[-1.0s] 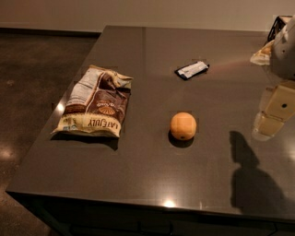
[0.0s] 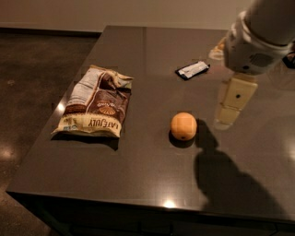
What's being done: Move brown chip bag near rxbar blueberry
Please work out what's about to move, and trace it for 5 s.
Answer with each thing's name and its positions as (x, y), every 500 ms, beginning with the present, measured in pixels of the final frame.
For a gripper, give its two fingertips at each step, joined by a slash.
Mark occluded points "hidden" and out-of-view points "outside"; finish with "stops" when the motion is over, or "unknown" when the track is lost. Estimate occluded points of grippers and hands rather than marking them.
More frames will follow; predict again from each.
robot gripper: (221, 127)/(211, 55) (195, 125)/(179, 57) (168, 123)/(147, 59) (145, 125)/(130, 64) (130, 129)/(124, 72) (118, 131)/(118, 75) (111, 133)/(113, 77) (101, 135)/(108, 78) (94, 141)/(100, 83) (93, 139)/(99, 88) (97, 129)/(100, 95)

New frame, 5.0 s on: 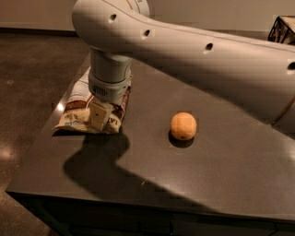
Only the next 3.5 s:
brown chip bag: (96, 101) (99, 93) (109, 84) (126, 75) (141, 71) (153, 68) (157, 66) (157, 64)
robot gripper: (97, 129)/(100, 95) (104, 109)/(106, 94) (116, 94)/(116, 87) (136, 83)/(135, 76) (153, 77)/(150, 70) (167, 73)/(163, 67) (170, 71)/(166, 65) (170, 70)/(166, 63)

